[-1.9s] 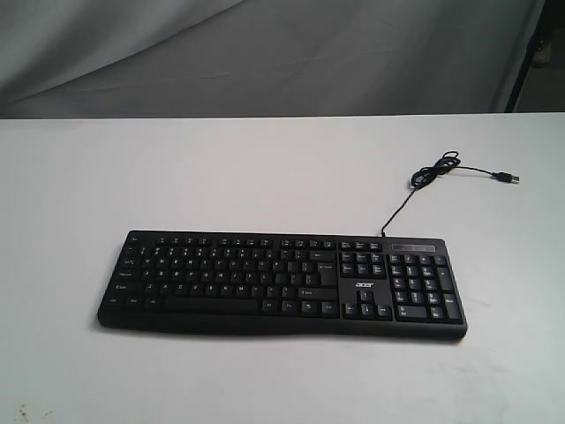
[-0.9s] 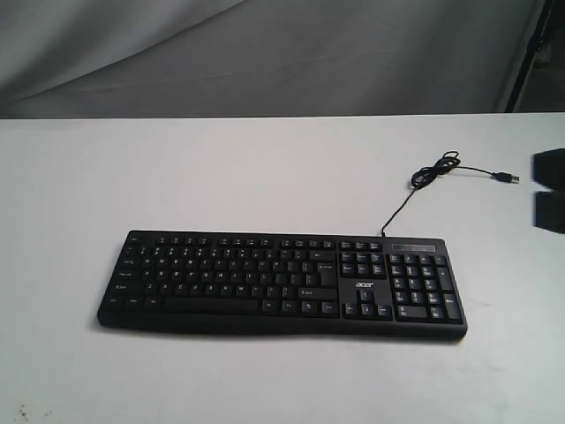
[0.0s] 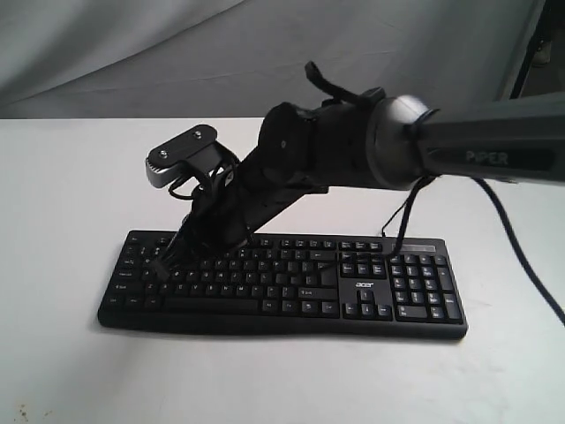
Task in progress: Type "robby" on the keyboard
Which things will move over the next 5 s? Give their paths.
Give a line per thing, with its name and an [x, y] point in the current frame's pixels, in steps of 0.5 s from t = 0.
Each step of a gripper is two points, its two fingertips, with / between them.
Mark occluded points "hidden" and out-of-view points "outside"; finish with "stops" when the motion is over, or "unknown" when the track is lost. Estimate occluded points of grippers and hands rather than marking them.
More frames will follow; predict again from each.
robot's right gripper: [187, 251]/[187, 251] [173, 247]/[173, 247] [182, 254]/[182, 254] [186, 262]/[186, 262] [206, 242]/[206, 242] [255, 253]/[255, 253] [258, 263]/[258, 263] [259, 262]/[259, 262] [259, 264]/[259, 264] [219, 246]/[219, 246] [203, 286]/[203, 286]

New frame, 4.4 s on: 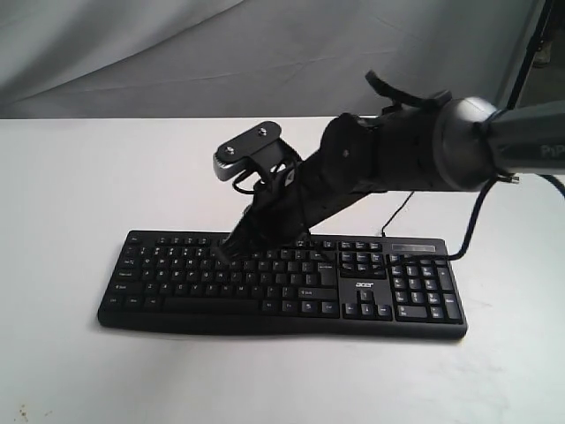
robot's right gripper: [248, 241]/[248, 241] [203, 283]/[203, 283] [204, 286]/[204, 286] [205, 288]/[205, 288] [205, 287]/[205, 287] [204, 252]/[204, 252] [213, 253]/[213, 253] [215, 257]/[215, 257] [215, 260]/[215, 260] [289, 236]/[289, 236] [367, 225]/[367, 225]

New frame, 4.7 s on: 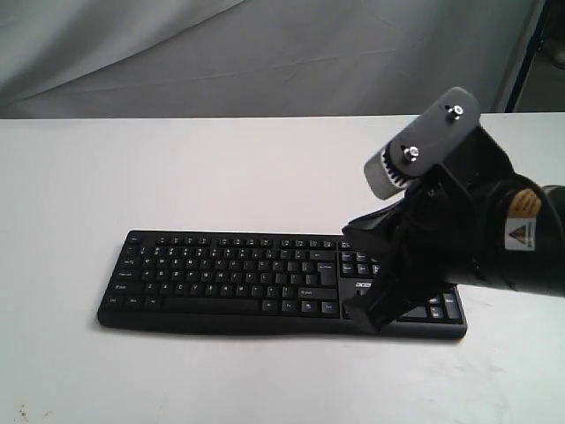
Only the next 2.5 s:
robot's right gripper: [351, 235]/[351, 235] [495, 209]/[495, 209] outside outside outside outside

